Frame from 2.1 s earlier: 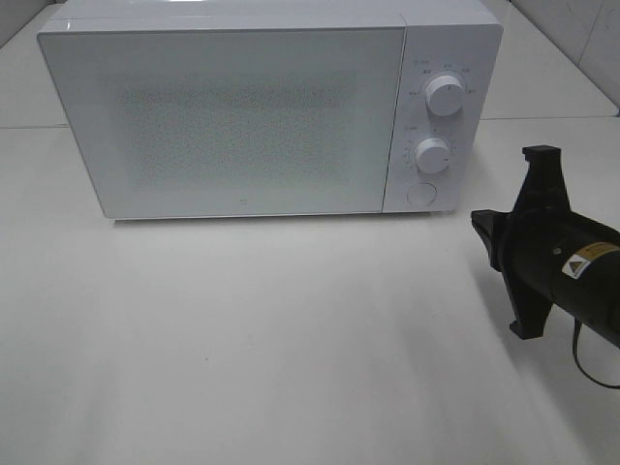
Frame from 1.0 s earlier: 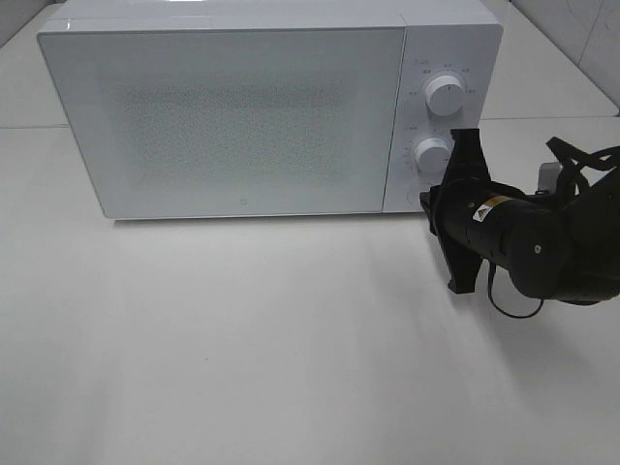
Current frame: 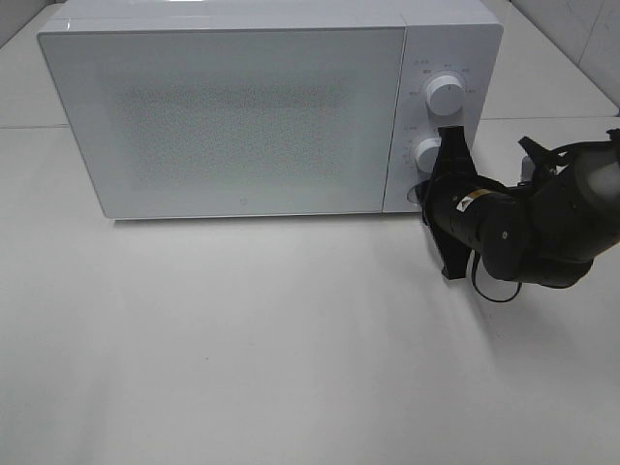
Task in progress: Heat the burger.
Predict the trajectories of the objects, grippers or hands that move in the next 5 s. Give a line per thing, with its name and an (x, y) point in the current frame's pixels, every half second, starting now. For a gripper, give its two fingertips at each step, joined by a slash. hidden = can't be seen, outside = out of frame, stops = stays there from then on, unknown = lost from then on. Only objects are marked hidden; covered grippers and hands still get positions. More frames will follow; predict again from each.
white microwave door: (232, 123) (232, 123) (202, 171) (157, 207) (139, 214) stops
right gripper: (416, 193)/(416, 188) (413, 194)/(413, 189) (412, 196)/(412, 191) (411, 197)/(411, 192) (415, 194)/(415, 189) (413, 185)/(413, 180) (414, 187)/(412, 177) (433, 239)/(422, 202) (467, 274)/(453, 234) (510, 290)/(482, 253) (506, 281)/(489, 218)

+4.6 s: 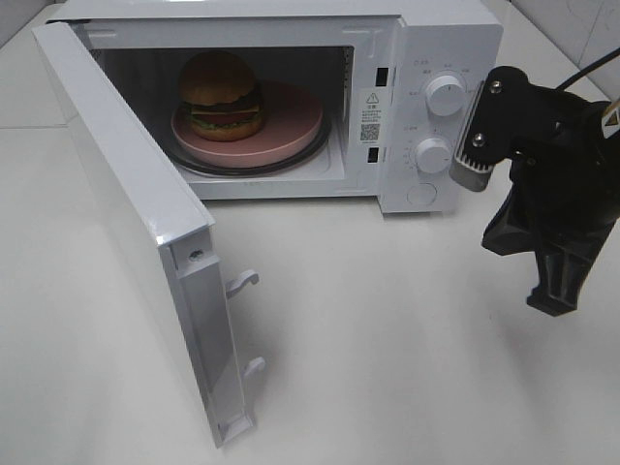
right gripper: (528, 279)/(483, 242) (497, 282)/(491, 210) (463, 262)/(467, 173) (393, 223)/(395, 136) (322, 199)/(327, 118) (289, 196)/(293, 118) (268, 192)/(275, 118) (256, 190)/(267, 118) (251, 192)/(263, 123) (254, 177)/(261, 144) (261, 165)/(264, 157)

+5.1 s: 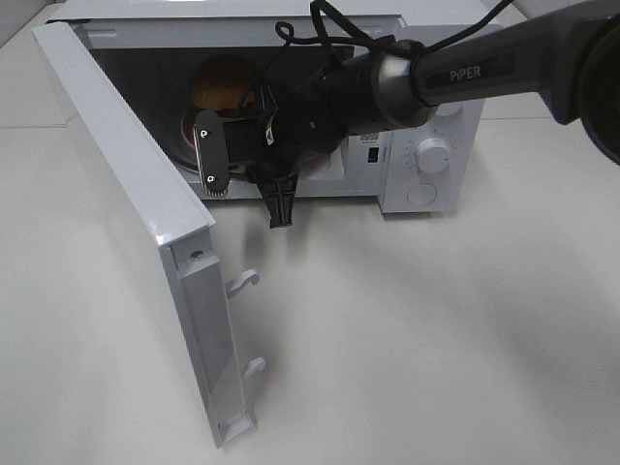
pink plate: (257, 129) (264, 137) (261, 139) (262, 141) (268, 147) (281, 157) (316, 165) (371, 187) (433, 215) (489, 240) (555, 249)
burger: (231, 101) (235, 108) (229, 112) (227, 115) (230, 121) (240, 132) (274, 133) (330, 148) (393, 170) (452, 192) (532, 202)
right gripper: (263, 165)/(264, 158) (272, 172)/(274, 165) (274, 174)/(274, 167) (286, 180)/(285, 171) (303, 189)/(301, 179) (327, 204)/(325, 193) (368, 218)/(367, 205) (433, 244)/(432, 230) (501, 275)/(500, 260) (560, 303)/(560, 288) (604, 307)/(604, 293)

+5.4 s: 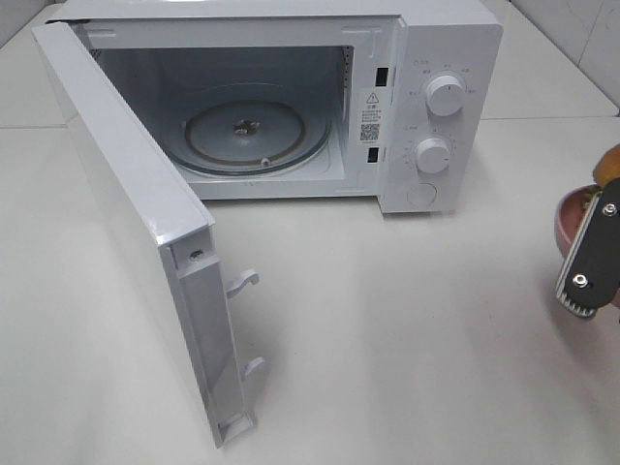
pink plate: (618, 235) hidden hidden hidden hidden hidden hidden (618, 334) stops
right gripper: (618, 281)/(618, 269) (618, 297)/(618, 286) (618, 328)/(618, 318) (618, 330)/(618, 321) (618, 339)/(618, 330) (618, 353)/(618, 340) (612, 362)/(618, 327) (547, 325)/(572, 276) (528, 339)/(576, 305) (585, 354)/(604, 323) outside

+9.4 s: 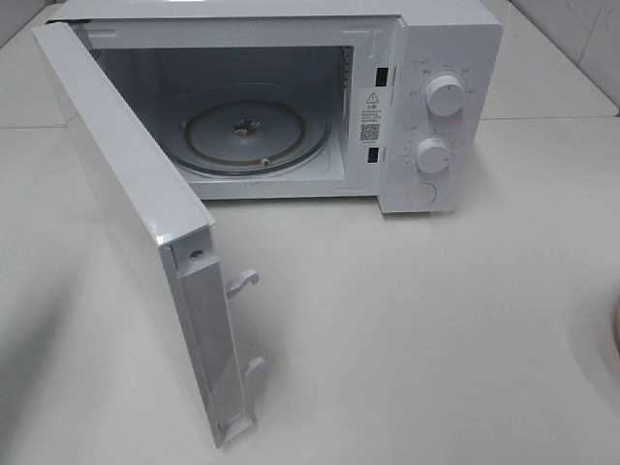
white microwave door: (137, 215) (137, 215) (141, 214) (210, 162) (231, 133) (232, 127) stops
left gripper: outside outside (67, 136)/(64, 128) (128, 126)/(126, 118) (175, 113)/(172, 105) (225, 110)/(222, 103) (277, 110)/(273, 103) (313, 115)/(309, 109) (325, 128)/(321, 122) (299, 167)/(294, 161) (177, 225)/(173, 220)

